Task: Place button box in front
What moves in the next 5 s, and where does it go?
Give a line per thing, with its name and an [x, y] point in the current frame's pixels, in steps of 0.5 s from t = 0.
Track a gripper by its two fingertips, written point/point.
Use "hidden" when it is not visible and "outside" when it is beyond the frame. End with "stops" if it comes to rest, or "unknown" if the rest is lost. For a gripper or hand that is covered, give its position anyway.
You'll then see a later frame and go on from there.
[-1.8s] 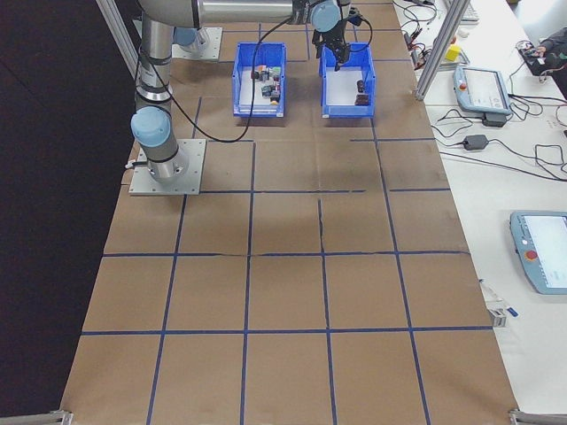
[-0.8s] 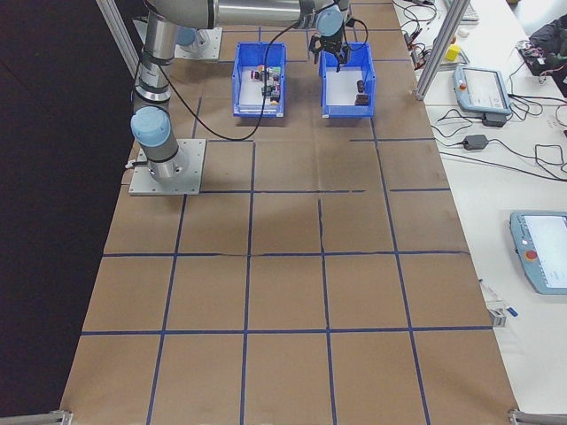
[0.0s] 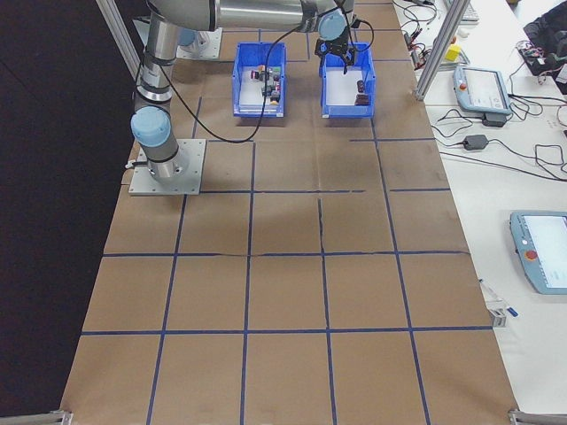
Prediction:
blue bin with black parts: [347, 80] [347, 80] [347, 80] [347, 80] [347, 80] [347, 80] [348, 80] [356, 82] [365, 85] [370, 93] [370, 113]
robot's left gripper: outside/[267, 3] outside/[263, 4] [237, 7]/[257, 10] [231, 14]/[252, 16] [227, 20]/[248, 21] [227, 25]/[248, 26] [230, 33]/[251, 35] [234, 46]/[254, 48] [230, 55]/[250, 58] [231, 63]/[247, 66] [237, 69]/[239, 69]
robot's right gripper: [325, 68]/[346, 75] [326, 69]/[347, 76] [324, 67]/[345, 74] [317, 62]/[339, 66] [316, 60]/[337, 61] [312, 62]/[333, 61] [319, 68]/[327, 68] [323, 68]/[325, 68] [334, 68]/[335, 68] [347, 79]/[349, 79] [346, 101]/[348, 100]

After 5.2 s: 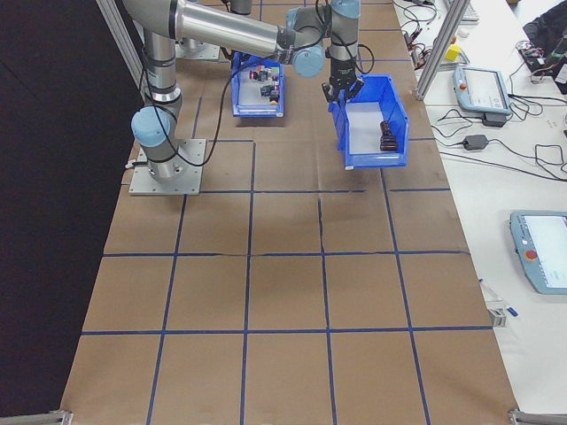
blue bin with colored buttons: [260, 79] [284, 72] [308, 64] [332, 57] [344, 67] [352, 76] [350, 78] stops
blue bin with black parts: [370, 121] [350, 128] [330, 134] [310, 141] [307, 142] [305, 142] [296, 140] [287, 137] [279, 134] [269, 120] [267, 111]
robot's left gripper: [237, 70]/[237, 70] [240, 66]/[240, 66] [263, 57]/[263, 57] [304, 50]/[304, 50] [327, 64]/[327, 64] [320, 67]/[338, 66] [321, 62]/[342, 61] [315, 43]/[336, 43] [292, 4]/[310, 12] outside outside
robot's right gripper: [340, 107]/[342, 107] [312, 122]/[314, 122] [290, 126]/[292, 126] [279, 127]/[282, 127] [279, 128]/[281, 128] [276, 129]/[279, 129] [267, 128]/[270, 128] [260, 126]/[262, 126] [252, 117]/[254, 118] [245, 106]/[248, 106] [240, 96]/[242, 96]

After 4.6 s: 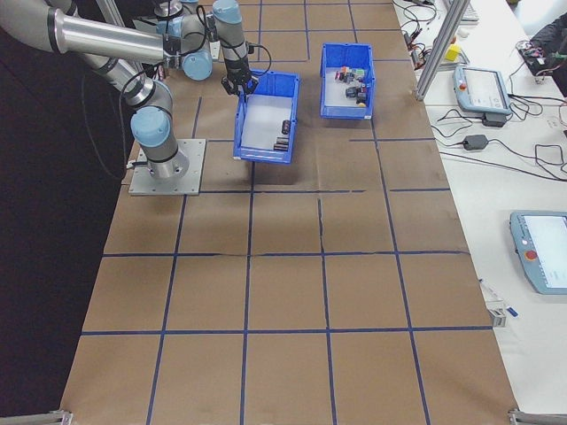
blue bin with black parts: [267, 117] [267, 109] [267, 101] [268, 97] [271, 95] stops
robot's right gripper: [243, 102]/[246, 102] [240, 94]/[243, 94] [243, 87]/[246, 87] [248, 83]/[250, 83] [242, 84]/[260, 80] [244, 81]/[265, 77] [250, 78]/[271, 76] [264, 78]/[282, 86] [277, 64]/[286, 80] [291, 70]/[293, 88] [298, 68]/[298, 86]

